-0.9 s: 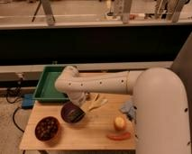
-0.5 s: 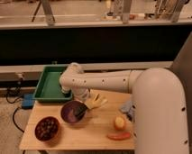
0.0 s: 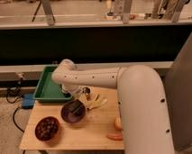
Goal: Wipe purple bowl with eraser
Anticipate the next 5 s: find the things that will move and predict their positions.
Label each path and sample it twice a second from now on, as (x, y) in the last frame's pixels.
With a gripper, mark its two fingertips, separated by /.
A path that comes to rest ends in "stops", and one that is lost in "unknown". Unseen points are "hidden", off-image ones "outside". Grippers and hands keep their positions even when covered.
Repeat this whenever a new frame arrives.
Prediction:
black eraser: (76, 108) (72, 110) (73, 114) (76, 115) (77, 112) (74, 111) (70, 114) (73, 115) (79, 114) (78, 114) (75, 115)
robot's right gripper: (82, 102)/(81, 101) (77, 104)/(76, 103) (77, 110)/(76, 109) (83, 111)/(83, 110) (84, 107)/(83, 106) (78, 104)/(77, 103) (75, 108)/(74, 107) (77, 114)/(77, 113) (85, 110)/(84, 109) (85, 104)/(85, 103) (81, 104)/(80, 103)

